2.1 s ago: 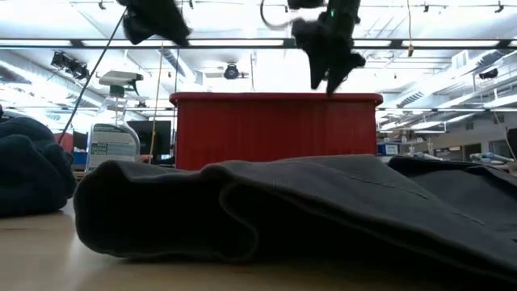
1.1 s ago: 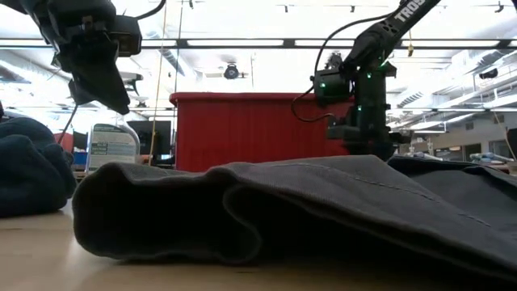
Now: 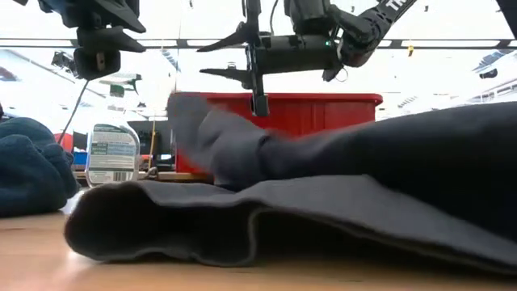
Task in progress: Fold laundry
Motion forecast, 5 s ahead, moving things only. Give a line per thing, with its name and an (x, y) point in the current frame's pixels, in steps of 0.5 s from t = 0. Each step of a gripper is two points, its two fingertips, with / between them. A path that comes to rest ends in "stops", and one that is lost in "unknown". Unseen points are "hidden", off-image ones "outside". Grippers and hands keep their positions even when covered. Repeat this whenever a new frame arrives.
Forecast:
grey cargo shorts: (323, 192) (323, 196) (323, 196) (307, 190) (291, 184) (291, 184) (287, 194) (302, 191) (316, 191) (325, 190) (327, 187)
blue towel: (16, 168) (16, 168) (16, 168) (19, 165) (21, 162) (21, 158) (19, 173) stops
robot's left gripper: (144, 49)/(144, 32) (163, 103)/(164, 93) (139, 193)/(143, 189) (43, 190)/(45, 187) (95, 157)/(93, 147) (110, 141)/(96, 134) (100, 177)/(84, 175) (106, 200)/(93, 199) (116, 203)/(115, 203) (162, 143)/(162, 143) (163, 119)/(163, 119)
robot's right gripper: (198, 48)/(200, 67) (256, 92)/(272, 114) (359, 173)/(377, 183) (426, 188)/(439, 183) (350, 111)/(366, 128) (354, 112)/(366, 143) (305, 159)/(346, 188) (485, 128)/(502, 119) (436, 62)/(450, 69) outside outside

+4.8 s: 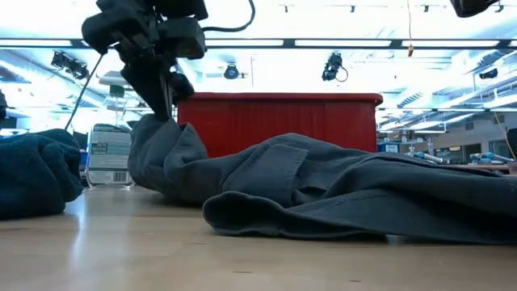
grey cargo shorts: (327, 188) (327, 186) (337, 158) (345, 112) (327, 99) (320, 109) (300, 137) (294, 160) (292, 180) (291, 196) (291, 197)
robot's left gripper: (166, 119)/(166, 119) (163, 120)/(163, 120) (170, 103)/(170, 103) (185, 38)/(185, 38) (203, 12)/(203, 12) (144, 36)/(144, 36) (68, 81)/(68, 81) (101, 43)/(100, 9) (207, 106)/(211, 89) (198, 184)/(204, 176) (162, 181)/(168, 175)
robot's right gripper: outside outside outside (461, 5)/(462, 6) outside outside outside outside (478, 118)/(493, 129) (405, 161)/(422, 161) (395, 159)/(413, 160)

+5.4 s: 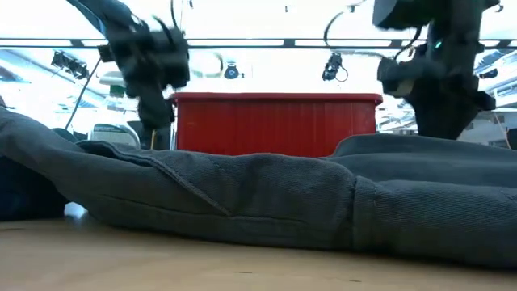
grey cargo shorts: (291, 198) (291, 198) (291, 199) (291, 200) (291, 200) (281, 173) (297, 142) (307, 135) (300, 162) (299, 174) (292, 176)
robot's left gripper: (167, 123)/(163, 110) (99, 65)/(58, 50) (34, 124)/outside (71, 143)/(17, 138) (48, 135)/(45, 135) (65, 98)/(63, 97) outside (205, 89)/(205, 88) (194, 122)/(195, 122) (185, 130)/(191, 125) (159, 170)/(162, 163)
robot's right gripper: (427, 154)/(439, 157) outside/(500, 118) outside outside outside outside outside (407, 67)/(407, 66) (372, 124)/(373, 124) (353, 136)/(364, 135) (370, 160)/(380, 161)

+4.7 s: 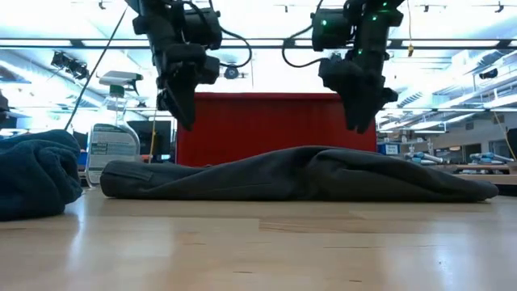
grey cargo shorts: (299, 175) (287, 177) (287, 183) (316, 188) (340, 195) (345, 207) (350, 220) (327, 202) (296, 176) (265, 151) (258, 145)
robot's left gripper: (190, 131)/(193, 124) (127, 193)/(131, 188) (134, 190)/(134, 188) (139, 189)/(134, 188) (181, 170)/(180, 170) (204, 136)/(206, 127) (203, 127)/(206, 116) (179, 141)/(187, 127) (173, 146)/(183, 133) (181, 137)/(193, 121) (189, 158)/(204, 136)
robot's right gripper: (350, 132)/(360, 135) (398, 173)/(408, 170) (462, 207)/(467, 202) outside/(511, 174) (415, 190)/(420, 189) (436, 148)/(443, 156) (315, 135)/(319, 139) (349, 181)/(350, 181) (358, 138)/(357, 139) (314, 108)/(318, 121) (309, 133)/(325, 151)

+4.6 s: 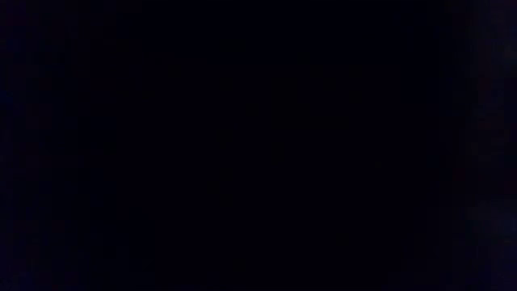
grey cargo shorts: (258, 145) (258, 145) (258, 145) (258, 145) (258, 145) (258, 145) (319, 166) (295, 85) (315, 97) (289, 77) (339, 117)
robot's left gripper: (182, 139)/(194, 122) (199, 157)/(214, 131) (219, 187)/(236, 165) (235, 199)/(251, 177) (238, 196)/(246, 184) (251, 178)/(251, 177) (258, 65)/(258, 64) outside outside outside (259, 38)/(260, 34)
robot's right gripper: (308, 98)/(313, 114) (312, 133)/(331, 152) (357, 139)/(380, 153) (341, 160)/(366, 175) (316, 185)/(341, 205) (323, 186)/(324, 189) (311, 75)/(312, 78) outside outside outside (384, 63)/(385, 68)

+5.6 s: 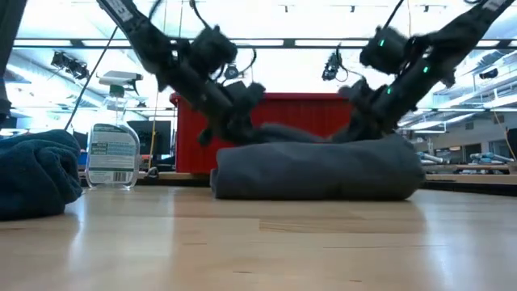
grey cargo shorts: (318, 166) (308, 171) (328, 175) (351, 175) stops
blue towel: (19, 175) (19, 175) (19, 175) (19, 175) (19, 175) (29, 185) (50, 183) (52, 183) (61, 186) (69, 188) (73, 188)
robot's left gripper: (258, 148)/(261, 146) (248, 140)/(258, 132) (252, 153)/(262, 143) (204, 113)/(215, 95) (41, 111)/(48, 95) (72, 185)/(77, 169) (66, 101)/(58, 74) outside outside (29, 177)/(32, 150) (73, 164)/(74, 152)
robot's right gripper: (340, 155)/(345, 159) (321, 129)/(334, 142) (354, 184)/(368, 188) (353, 108)/(360, 122) (293, 86)/(299, 109) (179, 93)/(198, 121) (125, 145)/(171, 189) (115, 145)/(155, 187) (119, 153)/(154, 191) (112, 161)/(144, 193) (134, 171)/(137, 173)

